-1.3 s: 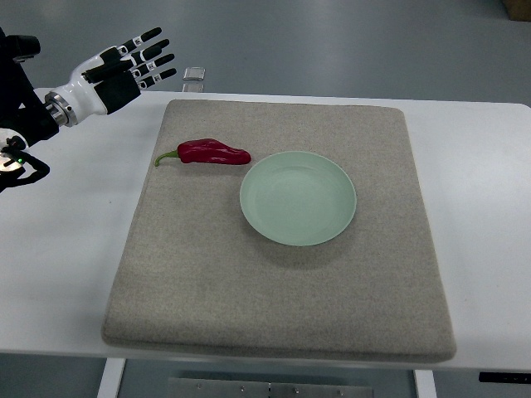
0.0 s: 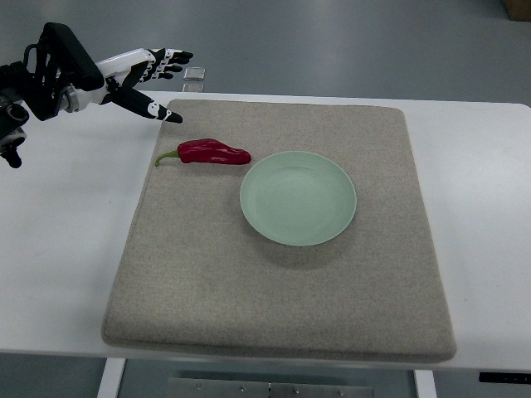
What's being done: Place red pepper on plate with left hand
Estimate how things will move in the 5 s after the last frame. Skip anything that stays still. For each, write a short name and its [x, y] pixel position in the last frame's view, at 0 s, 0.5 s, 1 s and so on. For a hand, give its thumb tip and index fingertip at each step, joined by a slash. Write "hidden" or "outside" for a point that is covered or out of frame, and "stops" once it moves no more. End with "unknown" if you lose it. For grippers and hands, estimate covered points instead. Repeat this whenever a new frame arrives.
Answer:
red pepper: [209, 153] [209, 153] [209, 153] [209, 153] [206, 155] [204, 133] [226, 135] [263, 159] [282, 179] [288, 181] [291, 181]
left robot hand: [181, 120]/[192, 56] [189, 136]/[202, 84] [197, 152]/[212, 113] [205, 167]/[222, 142] [207, 162]/[219, 145] [206, 138]/[217, 123] [228, 140]/[239, 125] [263, 166]/[277, 152] [283, 186]/[298, 172] [281, 197]/[311, 153] [259, 144]/[279, 76]

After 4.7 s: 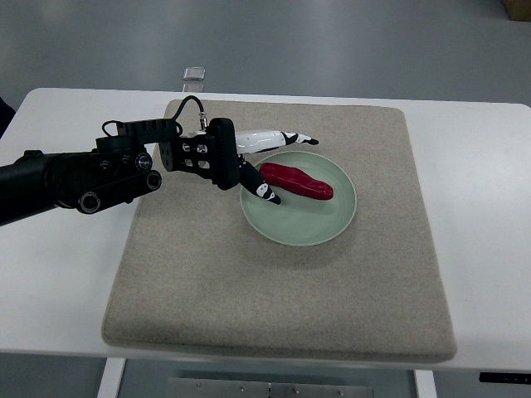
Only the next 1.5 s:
left robot hand: [280, 201]/[318, 143] [246, 107]/[254, 33] [186, 47]/[175, 8] [140, 64]/[161, 32]

